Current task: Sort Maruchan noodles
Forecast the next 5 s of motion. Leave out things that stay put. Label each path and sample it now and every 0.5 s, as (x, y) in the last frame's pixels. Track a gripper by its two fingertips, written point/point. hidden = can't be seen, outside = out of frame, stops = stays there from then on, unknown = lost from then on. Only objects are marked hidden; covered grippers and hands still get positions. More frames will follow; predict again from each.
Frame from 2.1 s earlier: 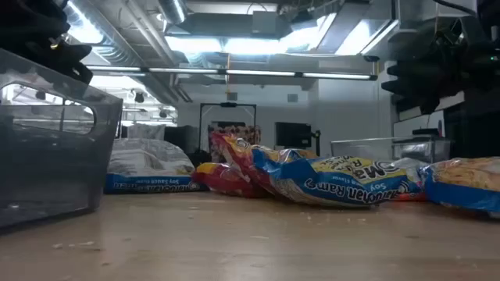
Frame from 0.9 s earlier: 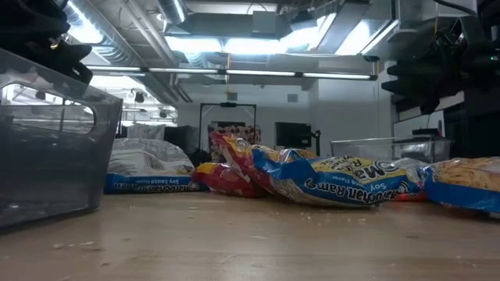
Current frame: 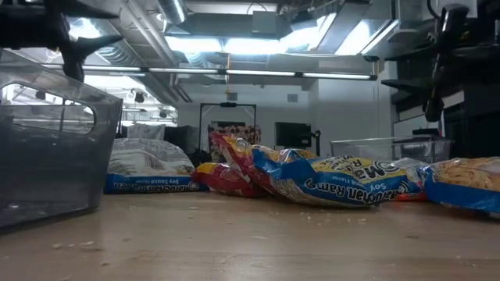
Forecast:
orange ramen packet: (405, 180) (405, 180) (405, 180) (405, 180) (405, 180) (405, 179) (397, 169) (388, 159) (371, 124) (413, 55) hidden
robot's left gripper: (123, 48)/(120, 30) (121, 54)/(120, 38) (116, 12)/outside (116, 9)/outside (116, 16)/outside stops
robot's right gripper: (382, 64)/(381, 84) (388, 26)/(384, 47) (439, 100)/(444, 111) (444, 156)/(441, 153) (472, 206)/(461, 198) (447, 202)/(439, 197) (453, 207)/(453, 205) (427, 171)/(427, 171) (389, 104)/(389, 104) outside outside

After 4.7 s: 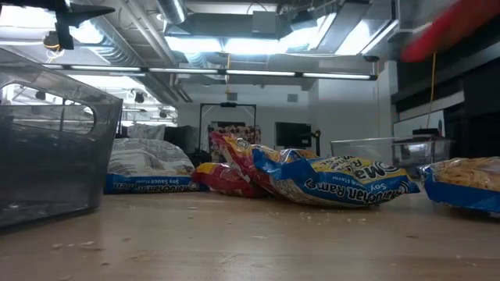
blue ramen packet: (334, 179) (334, 179) (334, 179) (334, 179) (334, 179) (334, 179) (334, 179) (335, 179) (335, 178) (335, 174) (325, 153)
robot's left gripper: (116, 16)/(115, 1) (114, 26)/(115, 12) (112, 34)/(115, 20) stops
robot's right gripper: outside outside outside outside outside outside (404, 45)/(409, 79) (375, 153)/(373, 162) (369, 200)/(368, 196) (368, 199)/(368, 199) (363, 168)/(363, 168)

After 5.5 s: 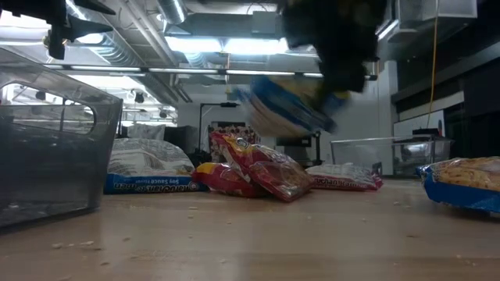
blue ramen packet: (291, 105) (186, 64) (82, 24) (8, 66) (27, 137) stops
red ramen packet: (263, 166) (263, 166) (263, 166) (263, 166) (263, 166) (263, 166) (266, 168) (269, 170) (275, 170) (274, 164) (276, 144)
grey translucent plastic bin: (41, 140) (41, 140) (41, 140) (41, 140) (55, 140) stops
robot's right gripper: (311, 112)/(311, 112) (203, 50)/(203, 50) outside (14, 69)/(14, 69) (44, 100)/(54, 107) outside/(143, 38) (232, 76)/(235, 84) (236, 148)/(230, 146) (245, 170)/(240, 162) (243, 165)/(243, 165) (223, 99)/(223, 99)

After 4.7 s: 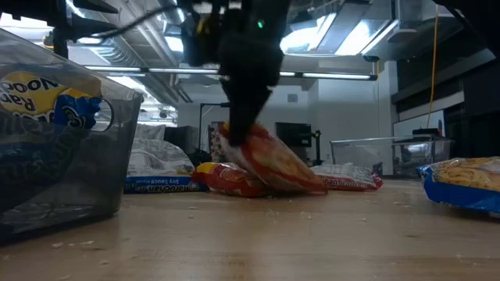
red ramen packet: (271, 160) (279, 133) (287, 105) (310, 100) (358, 100) (373, 139) (371, 158) (368, 168) stops
robot's left gripper: (117, 34)/(119, 20) (117, 33)/(119, 20) (119, 26)/(119, 12) (119, 32)/(119, 19) (117, 38)/(119, 26) (113, 44)/(117, 33) (109, 49)/(114, 39) stops
robot's right gripper: (232, 144)/(232, 144) (230, 78)/(230, 78) (277, 79)/(277, 79) (304, 84)/(304, 84) (344, 83)/(344, 83) (366, 127)/(366, 127) (361, 147)/(361, 147) (347, 140)/(357, 140) (297, 96)/(309, 102) (300, 146)/(317, 149) (301, 166)/(318, 168)

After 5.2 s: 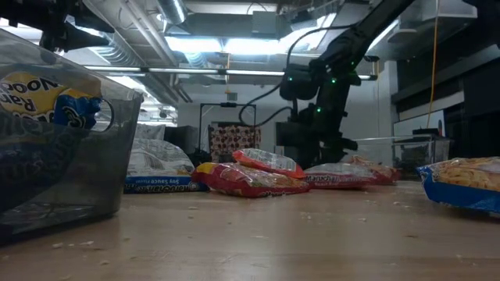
red and white ramen packet: (342, 176) (352, 177) (347, 178) (345, 178) (350, 177) (354, 173) (340, 149) (334, 117) (372, 99) (395, 117) (406, 132)
robot's right gripper: (301, 178)/(318, 180) (318, 183)/(330, 183) (307, 169)/(308, 169) (319, 154)/(337, 154) (313, 182)/(346, 183) (324, 186)/(336, 186) (318, 177)/(319, 177) (312, 126)/(313, 126) (362, 103)/(362, 103) (382, 128)/(382, 128) (391, 140)/(392, 140)

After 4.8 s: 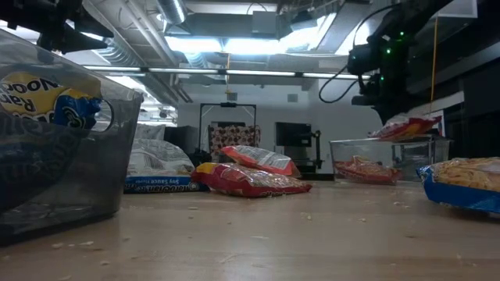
red and white ramen packet: (405, 127) (406, 143) (403, 167) stops
orange ramen packet: (262, 162) (262, 162) (262, 162) (262, 162) (262, 162) (262, 162) (262, 162) (276, 167) (287, 169) (275, 152) (265, 104)
robot's right gripper: (388, 136)/(389, 136) (392, 144)/(393, 143) (386, 144)/(398, 143) (319, 94)/(330, 102) (249, 88)/(258, 96) (219, 120)/(228, 116) (234, 158)/(236, 147) (245, 167)/(247, 156) (255, 168)/(256, 167) (247, 139)/(247, 139) (240, 71)/(240, 71)

